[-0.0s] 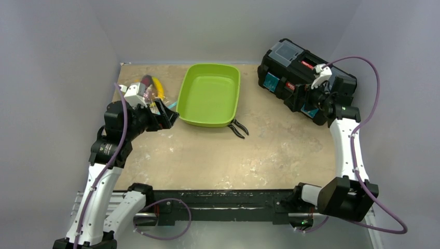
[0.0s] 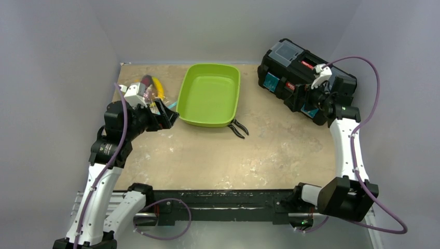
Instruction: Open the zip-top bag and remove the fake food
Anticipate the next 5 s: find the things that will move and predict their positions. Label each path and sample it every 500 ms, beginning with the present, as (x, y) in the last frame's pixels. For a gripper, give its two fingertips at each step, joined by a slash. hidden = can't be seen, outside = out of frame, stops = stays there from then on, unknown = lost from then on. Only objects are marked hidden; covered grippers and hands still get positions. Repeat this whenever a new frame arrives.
green plastic tub: (209, 95) (210, 96) (211, 97) (213, 98) (214, 99) (215, 100) (216, 101) (217, 102) (219, 103) stops
black pliers: (237, 127) (240, 127) (243, 127) (245, 127) (248, 127) (251, 127) (254, 127) (256, 127) (259, 126) (262, 126) (264, 126)
robot's left gripper: (159, 115)/(178, 114) (158, 116)/(177, 113) (164, 120)/(181, 114) (162, 121)/(179, 114) (165, 137)/(182, 129) (170, 118)/(184, 110) (174, 108)/(182, 105) (177, 107)/(178, 107) (170, 109)/(171, 109) (166, 115)/(167, 115) (166, 121)/(167, 120)
robot's right gripper: (285, 101)/(303, 97) (279, 114)/(290, 102) (265, 119)/(271, 103) (247, 115)/(258, 103) (240, 125)/(250, 112) (240, 130)/(247, 116) (240, 131)/(246, 115) (241, 130)/(248, 115) (242, 127)/(251, 114) (237, 125)/(243, 118) (239, 123)/(242, 120)

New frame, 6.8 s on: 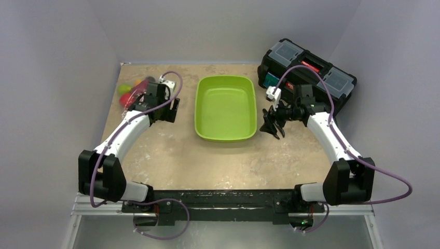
clear zip-top bag of fake food: (143, 95) (143, 95) (143, 95) (143, 95) (148, 112) (155, 129) (167, 142) (181, 152) (203, 149) (226, 146) (238, 145)
robot's left gripper: (156, 112)/(172, 117) (159, 109)/(169, 120) (160, 108)/(167, 117) (162, 107)/(162, 108) (151, 112)/(151, 113) (157, 131)/(158, 131) (176, 138)/(177, 139) (177, 143)/(177, 144) (214, 139)/(214, 140) (230, 129)/(230, 130) (231, 128)/(231, 128)
robot's right gripper: (260, 129)/(266, 116) (258, 130)/(264, 117) (258, 131)/(263, 119) (259, 133)/(263, 120) (260, 131)/(263, 117) (249, 138)/(246, 122) (243, 144)/(235, 124) (234, 146)/(225, 126) (232, 146)/(222, 127) (233, 146)/(225, 127) (230, 140)/(229, 126)

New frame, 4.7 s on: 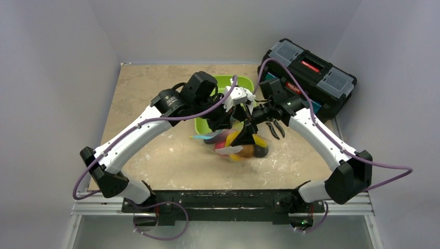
clear zip-top bag of fake food: (236, 144) (239, 145) (243, 145) (243, 145) (243, 145) (242, 145) (233, 146) (223, 147) (229, 147) (229, 149) (232, 149)
robot's left gripper: (232, 126)/(232, 127) (232, 128)/(232, 129) (211, 116)/(221, 130) (194, 132)/(204, 151) (203, 141)/(207, 150) (208, 141)/(210, 144) (211, 134)/(211, 135) (221, 132)/(221, 133) (230, 131)/(230, 131) stops
robot's right gripper: (231, 144)/(226, 127) (231, 137)/(230, 130) (240, 131)/(240, 130) (241, 134)/(241, 133) (241, 133)/(241, 133) (242, 134)/(241, 133) (246, 135)/(246, 123) (253, 135)/(251, 113) (243, 141)/(239, 122) (238, 133)/(238, 129) (238, 132)/(238, 130)

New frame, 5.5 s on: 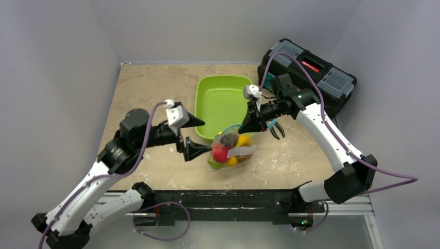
robot's left gripper: (206, 123)/(213, 147) (214, 121)/(222, 142) (222, 125)/(226, 135) (223, 132)/(224, 133) (229, 130)/(230, 131) (231, 132)/(231, 133) (231, 133)/(231, 133) (228, 132)/(228, 132) (225, 131)/(225, 132) (224, 127)/(229, 139) (229, 134)/(230, 135)
robot's right gripper: (239, 131)/(238, 131) (238, 129)/(238, 128) (238, 129)/(238, 129) (238, 130)/(238, 129) (238, 133)/(234, 120) (231, 133)/(228, 124) (227, 129)/(227, 127) stops

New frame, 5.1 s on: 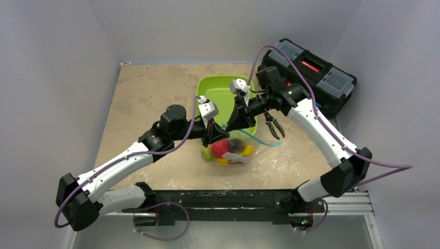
robot's left gripper: (229, 134)/(229, 135) (228, 133)/(228, 134) (227, 133)/(228, 134) (222, 132)/(222, 133) (218, 128)/(223, 139) (222, 127)/(224, 133) (224, 128)/(224, 130) (225, 128)/(225, 129) (220, 126)/(220, 126) stops

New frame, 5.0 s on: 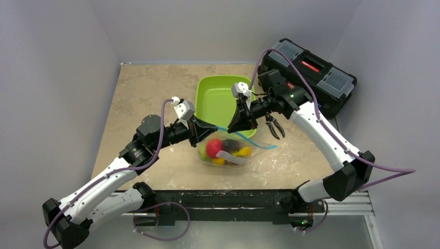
robot's left gripper: (217, 127)/(217, 127) (211, 125)/(211, 126) (216, 125)/(221, 137) (225, 129)/(228, 136) (225, 130)/(225, 131) (220, 130)/(220, 130) (215, 129)/(215, 130) (213, 130)/(213, 130) stops
robot's right gripper: (228, 130)/(228, 129) (231, 131)/(231, 130) (232, 133)/(232, 132) (232, 133)/(232, 132) (232, 132)/(232, 131) (232, 133)/(231, 131) (234, 132)/(233, 131) (235, 132)/(235, 131) (239, 131)/(238, 130) (242, 130)/(241, 129) (245, 129)/(244, 128)

